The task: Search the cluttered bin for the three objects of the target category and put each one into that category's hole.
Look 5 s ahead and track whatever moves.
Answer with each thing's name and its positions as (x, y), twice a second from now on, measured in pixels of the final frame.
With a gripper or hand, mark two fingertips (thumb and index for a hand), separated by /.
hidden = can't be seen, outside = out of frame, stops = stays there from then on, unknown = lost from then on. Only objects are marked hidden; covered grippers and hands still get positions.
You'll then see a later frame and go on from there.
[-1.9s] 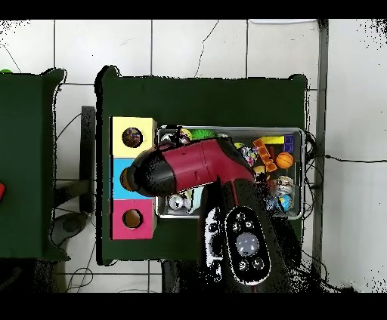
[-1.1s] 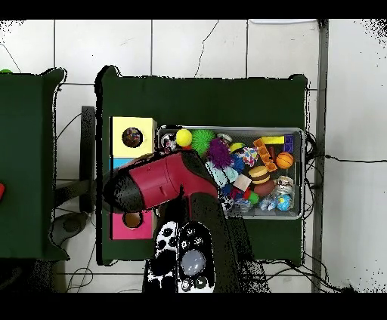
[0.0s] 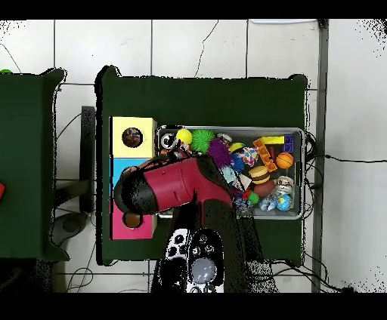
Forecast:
multicolored patterned cloth: (177, 155) (169, 157) (166, 160) (165, 158) hidden hidden hidden hidden (171, 122) (168, 125) (161, 128)
robot gripper: (174, 154)/(178, 156) (165, 156)/(169, 158) (163, 159)/(167, 161) (161, 156)/(165, 158) (157, 147)/(161, 148) (151, 132)/(155, 134) (144, 124)/(148, 126) (149, 122)/(153, 124) (167, 119)/(171, 121) (164, 123)/(169, 124) (158, 126)/(162, 127)

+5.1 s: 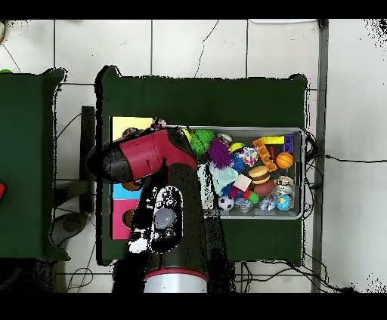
multicolored patterned cloth: (160, 128) (153, 132) (155, 133) (159, 133) (164, 131) (179, 129) (189, 130) (187, 131) (184, 133) (165, 135) (144, 144)
robot gripper: (156, 126)/(160, 128) (149, 131)/(153, 133) (150, 132)/(154, 134) (154, 132)/(158, 133) (160, 130)/(164, 131) (174, 126)/(179, 128) (184, 127)/(189, 129) (183, 128)/(187, 130) (180, 131)/(184, 132) (160, 133)/(164, 136) (137, 141)/(140, 144)

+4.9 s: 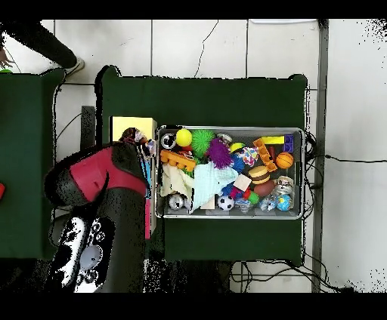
multicolored patterned cloth: (146, 143) (136, 145) (143, 142) (143, 140) (136, 140) (133, 139) (132, 137) (137, 134) (142, 133) stops
green cup: (5, 74) (5, 52) hidden hidden hidden hidden hidden hidden hidden hidden hidden
robot gripper: (138, 141)/(142, 144) (129, 142)/(133, 145) (136, 140)/(139, 143) (136, 138)/(139, 141) (130, 138)/(133, 141) (126, 138)/(130, 141) (127, 136)/(131, 139) (133, 134)/(136, 137) stops
human hand: (1, 66)/(4, 68) (1, 51)/(5, 54) outside outside outside outside outside outside outside outside outside

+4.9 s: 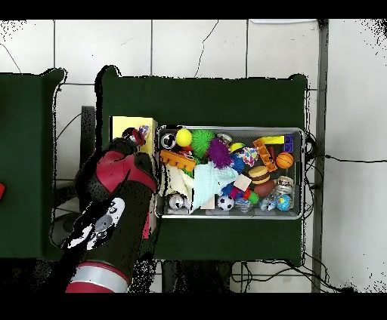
human hand: outside outside outside outside outside outside outside outside (0, 68)/(1, 75) (0, 154)/(1, 165) (0, 180)/(0, 190)

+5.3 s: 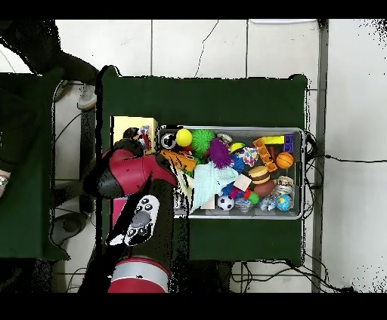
human hand: (0, 196)/(0, 205) outside outside outside outside outside outside outside (0, 142)/(2, 149) (0, 150)/(6, 153) outside

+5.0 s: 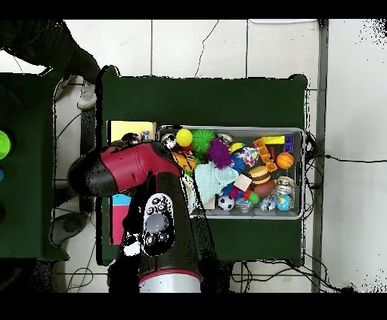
multicolored patterned cloth: (142, 138) (134, 137) stops
robot gripper: (128, 138)/(140, 143) (131, 135)/(143, 139) (137, 132)/(151, 136) (145, 129)/(158, 133) (182, 124)/(197, 126) (224, 126)/(239, 126) (226, 129)/(241, 129) (229, 132)/(244, 132) (238, 135)/(253, 135) (245, 137)/(260, 137) (247, 137)/(262, 137)

